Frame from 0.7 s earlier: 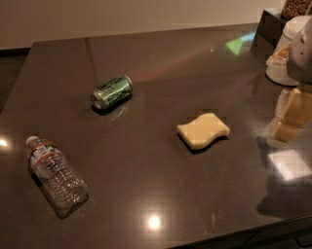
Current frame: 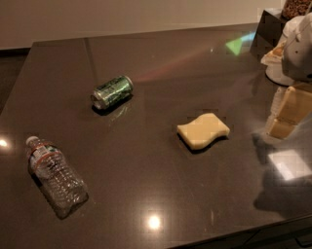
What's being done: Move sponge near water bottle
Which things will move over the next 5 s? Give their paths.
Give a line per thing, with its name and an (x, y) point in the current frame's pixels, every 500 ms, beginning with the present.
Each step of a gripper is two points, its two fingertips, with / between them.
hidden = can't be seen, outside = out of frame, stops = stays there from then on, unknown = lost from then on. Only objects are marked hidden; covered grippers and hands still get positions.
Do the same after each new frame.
yellow sponge: (203, 131) (203, 131) (203, 131) (203, 131) (203, 131) (203, 131) (196, 126) (183, 122) (163, 122) (143, 131) (133, 138)
robot gripper: (269, 140)/(262, 61) (256, 142)/(245, 71) (243, 145)/(228, 81) (231, 149)/(213, 90) (223, 151)/(205, 99) (215, 148)/(202, 110) (204, 139)/(195, 113) (191, 133)/(183, 110) (171, 133)/(163, 109) (152, 142)/(144, 117) (142, 148)/(134, 123)

